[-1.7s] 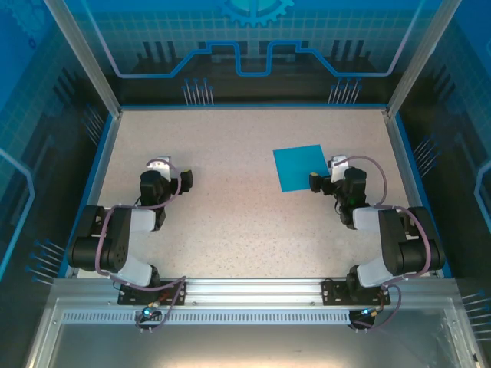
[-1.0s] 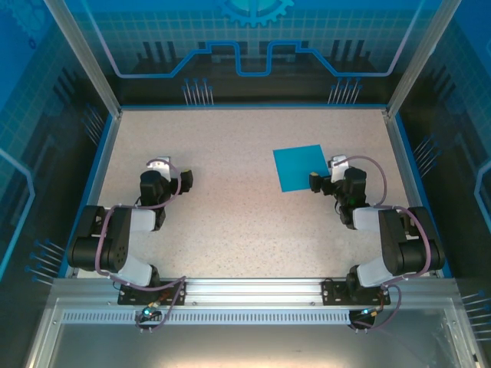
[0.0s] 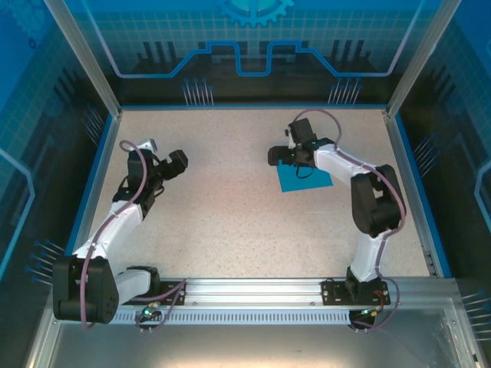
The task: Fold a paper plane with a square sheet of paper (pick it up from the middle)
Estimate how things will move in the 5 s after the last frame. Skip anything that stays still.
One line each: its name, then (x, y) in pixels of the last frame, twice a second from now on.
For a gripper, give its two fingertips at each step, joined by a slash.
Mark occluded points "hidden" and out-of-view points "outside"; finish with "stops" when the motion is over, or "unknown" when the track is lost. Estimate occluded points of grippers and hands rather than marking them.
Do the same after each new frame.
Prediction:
blue paper sheet: (302, 168) (298, 172) (295, 176) (283, 195) (283, 195) (283, 195) (282, 195) (282, 195) (283, 195) (282, 195) (268, 192)
robot's left gripper: (158, 166)/(180, 155) (168, 176)/(190, 165) (174, 179)/(195, 168) (185, 185)/(206, 173) (188, 187)/(208, 174) (190, 189)/(209, 176) (191, 191)/(211, 178) stops
robot's right gripper: (273, 159)/(297, 160) (266, 172)/(289, 174) (257, 187)/(280, 188) (255, 202)/(280, 199) (268, 195)/(291, 188) (271, 199)/(293, 191) (273, 199)/(292, 192) (273, 199)/(292, 192) (269, 194)/(291, 186) (270, 194)/(288, 188) (260, 189)/(268, 188)

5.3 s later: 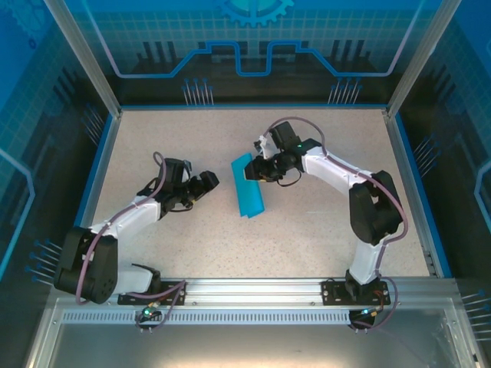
blue paper sheet: (249, 186) (253, 193) (257, 199) stops
robot's left gripper: (201, 195)/(216, 182) (220, 198)/(230, 190) (239, 197)/(247, 192) (239, 196)/(246, 192) (235, 196)/(243, 192) (235, 197)/(243, 192) (237, 197)/(244, 193) (242, 196)/(247, 193) (247, 200)/(248, 199) stops
robot's right gripper: (245, 178)/(252, 179) (247, 189)/(253, 191) (255, 193)/(260, 194) stops

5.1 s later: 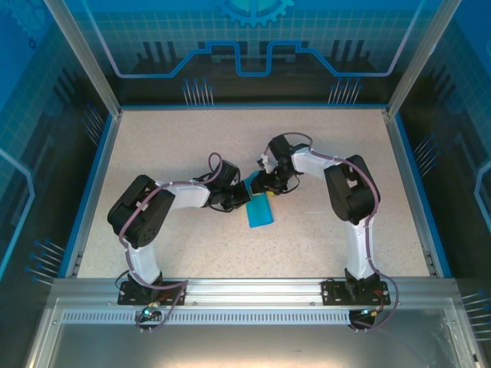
robot's left gripper: (247, 201)/(248, 201) (247, 202)/(248, 201) (247, 202)/(248, 201) (247, 199)/(249, 198) (242, 191)/(245, 189) (243, 193)/(247, 191) (249, 200)/(252, 199) stops
robot's right gripper: (253, 195)/(262, 196) (259, 196)/(270, 197) (261, 201)/(269, 201) (263, 201)/(270, 201) (263, 201)/(270, 201) (263, 201)/(270, 201) (262, 201)/(270, 201) (262, 201)/(270, 201) (261, 195)/(271, 195) (260, 195)/(263, 195) (268, 201)/(271, 201)

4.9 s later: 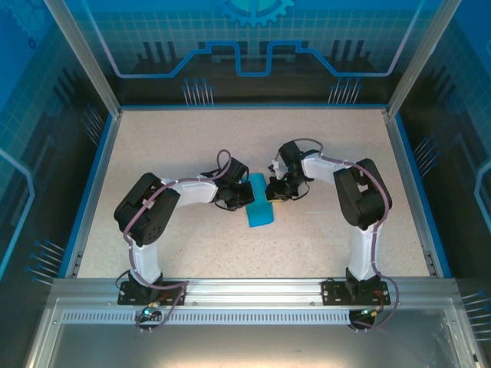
robot's right gripper: (267, 201)/(270, 201) (265, 198)/(268, 198) (270, 212)/(272, 212) (271, 219)/(273, 220) (272, 222)/(274, 222) (262, 189)/(264, 190) (261, 189)/(264, 190) (260, 182)/(262, 182) (260, 179)/(263, 180) (260, 177)/(263, 178) (262, 176)/(265, 177)

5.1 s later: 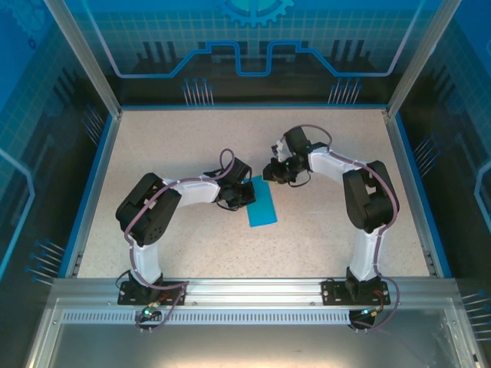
blue paper sheet: (259, 201) (259, 202) (252, 208) (249, 212) stops
robot's left gripper: (251, 202)/(251, 202) (250, 202)/(251, 202) (249, 198)/(251, 197) (255, 188)/(256, 188) (255, 192)/(255, 192) stops
robot's right gripper: (263, 180)/(266, 181) (265, 196)/(268, 197) (256, 205)/(258, 205) (256, 206)/(257, 206) (258, 207)/(259, 207) (259, 210)/(260, 211) (264, 221)/(265, 221) (268, 225)/(270, 226) (255, 207)/(257, 208) (262, 222)/(264, 222) (266, 228)/(268, 228)

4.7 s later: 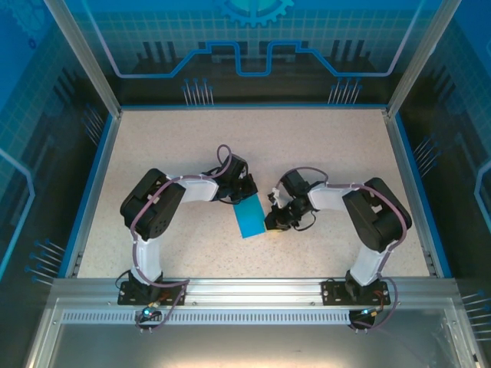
blue paper sheet: (249, 212) (249, 212) (248, 212) (248, 212) (248, 212) (248, 212) (244, 204) (242, 197) (243, 202) (242, 207) (242, 207)
robot's left gripper: (253, 192)/(254, 192) (254, 192)/(254, 192) (255, 194)/(256, 193) (261, 201)/(262, 200) (258, 200)/(259, 200) (258, 199)/(259, 198) (257, 191)/(259, 190) (249, 177)/(250, 176) (251, 185)/(253, 184) (252, 189)/(254, 188) (247, 180)/(250, 178)
robot's right gripper: (266, 231)/(268, 231) (258, 213)/(260, 213) (259, 218)/(261, 219) (259, 219)/(260, 219) (259, 220)/(261, 220) (260, 221)/(261, 221) (260, 221)/(261, 222) (260, 221)/(262, 221) (255, 203)/(256, 203) (254, 212)/(255, 213) (255, 215)/(256, 215)

